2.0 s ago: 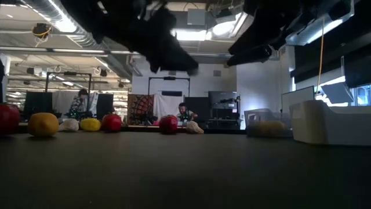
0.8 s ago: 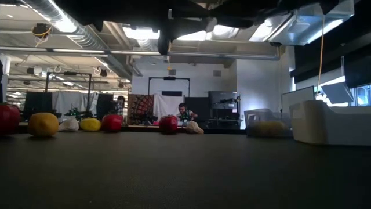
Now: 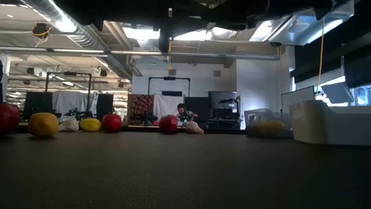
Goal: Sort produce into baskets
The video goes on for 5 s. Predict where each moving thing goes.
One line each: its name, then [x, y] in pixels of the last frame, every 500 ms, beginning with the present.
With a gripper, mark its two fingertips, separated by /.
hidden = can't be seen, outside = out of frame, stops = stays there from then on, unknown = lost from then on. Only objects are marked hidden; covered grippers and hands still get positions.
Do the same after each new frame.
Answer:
small white garlic bulb: [209, 25] [209, 26] [237, 34] [275, 55] [311, 78] hidden hidden hidden hidden hidden hidden
left gripper: [212, 12]/[207, 27] [211, 9]/[206, 27] [196, 30]/[192, 45] [190, 40]/[186, 53] [190, 43]/[185, 54] [190, 43]/[185, 54] [190, 44]/[185, 55] [190, 44]/[185, 55] [190, 44]/[185, 55] [182, 46]/[178, 57] [141, 55]/[139, 66]
right gripper: [203, 16]/[211, 25] [202, 17]/[211, 26] [232, 29]/[235, 37] [272, 54]/[275, 58] [314, 86]/[319, 85] [331, 107]/[337, 107] [338, 117]/[346, 117] [337, 118]/[350, 119] [313, 99]/[322, 103] [277, 72]/[280, 81] [257, 62]/[258, 75]

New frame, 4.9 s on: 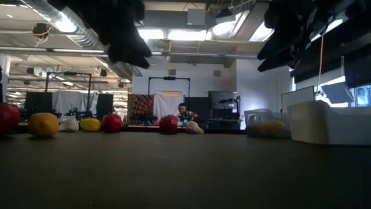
orange-yellow lemon: [43, 125] [43, 125] [43, 125] [43, 125] [43, 125] [43, 125] [42, 124] [62, 113] [96, 95] [129, 75] [177, 36]
left gripper: [151, 55]/[149, 66] [101, 59]/[100, 63] [102, 64]/[100, 67] [84, 80]/[77, 81] [66, 99]/[50, 101] [57, 115]/[33, 121] [54, 121]/[30, 127] [72, 108]/[53, 114] [102, 86]/[93, 92] [133, 63]/[130, 69] [180, 20]/[172, 34]
right gripper: [257, 57]/[259, 70] [255, 82]/[255, 93] [255, 87]/[255, 95] [255, 87]/[255, 95] [255, 87]/[255, 95] [254, 87]/[254, 95] [254, 87]/[254, 95] [254, 86]/[254, 95] [253, 85]/[253, 94] [240, 66]/[239, 80] [211, 34]/[209, 56]

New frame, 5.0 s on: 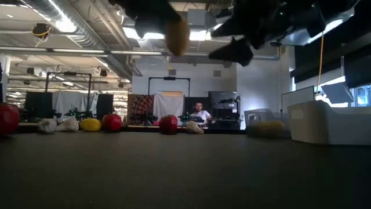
orange-yellow lemon: [177, 36] [202, 23] [203, 21] [230, 42] [256, 62] [263, 84] [265, 104] [264, 112] [269, 121] [274, 128] [275, 128]
left gripper: [180, 20]/[172, 34] [206, 5]/[197, 22] [208, 2]/[197, 21] [206, 31]/[195, 49] [204, 60]/[193, 77] [205, 62]/[194, 79] [205, 63]/[194, 79] [205, 64]/[193, 79] [205, 64]/[193, 79] [204, 64]/[193, 79] [192, 66]/[181, 78]
right gripper: [211, 34]/[209, 56] [196, 19]/[201, 41] [195, 20]/[201, 38] [224, 43]/[230, 49] [253, 65]/[260, 60] [260, 88]/[269, 84] [264, 109]/[275, 107] [264, 115]/[277, 115] [261, 110]/[273, 112] [254, 91]/[262, 97] [246, 65]/[248, 76]

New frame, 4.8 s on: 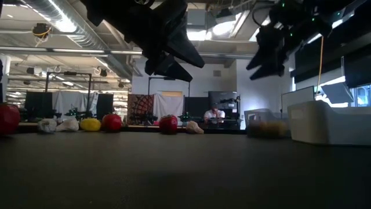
bright yellow lemon: [90, 125] [90, 125] [90, 125] [90, 125] [90, 125] [90, 125] [90, 125] [89, 124] [90, 124] [94, 114] [109, 90]
left gripper: [204, 65]/[192, 80] [175, 68]/[163, 76] [146, 70]/[134, 72] [124, 80]/[112, 79] [113, 99]/[101, 101] [106, 113]/[97, 117] [102, 121]/[96, 125] [98, 124]/[96, 128] [98, 123]/[96, 127] [101, 113]/[100, 116] [113, 86]/[113, 90]
right gripper: [247, 69]/[250, 79] [244, 61]/[244, 72] [242, 53]/[238, 66] [240, 48]/[235, 62] stops

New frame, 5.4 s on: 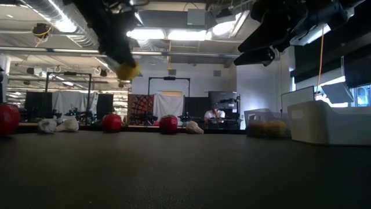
bright yellow lemon: [128, 70] [160, 37] [187, 25] [204, 17] [205, 19] [205, 21] [214, 57] [243, 74] [273, 94] [279, 100] [282, 114]
left gripper: [134, 65]/[126, 67] [165, 27]/[154, 37] [192, 12]/[182, 26] [209, 2]/[198, 20] [209, 3]/[198, 21] [209, 2]/[197, 22] [187, 53]/[179, 63] [188, 87]/[179, 92] [188, 90]/[179, 94] stops
right gripper: [238, 49]/[234, 63] [227, 27]/[224, 44] [215, 14]/[214, 32] [204, 20]/[205, 36] [202, 14]/[208, 29] [202, 16]/[209, 31] [209, 57]/[221, 60] [239, 76]/[249, 72] [271, 98]/[278, 89] [277, 103]/[286, 97] [281, 116]/[289, 109]

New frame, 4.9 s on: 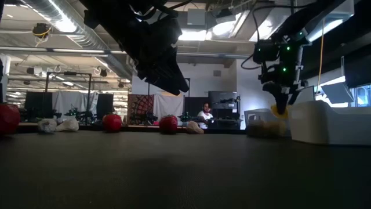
bright yellow lemon: [282, 111] [284, 124] [285, 126] stops
left gripper: [188, 90]/[179, 94] [188, 91]/[179, 95] [188, 90]/[179, 94] [190, 88]/[181, 93] [190, 88]/[181, 93] [191, 87]/[181, 92] [191, 87]/[182, 91] [192, 86]/[183, 90] [177, 77]/[169, 82] [166, 69]/[159, 75] [166, 67]/[159, 74]
right gripper: [281, 114]/[289, 106] [284, 125]/[292, 118] [284, 125]/[294, 119] [282, 109]/[291, 107] [261, 84]/[268, 87] [234, 69]/[240, 74] [216, 84]/[222, 88] [201, 96]/[208, 99] [195, 109]/[203, 110] [190, 120]/[201, 120] [186, 123]/[198, 124]

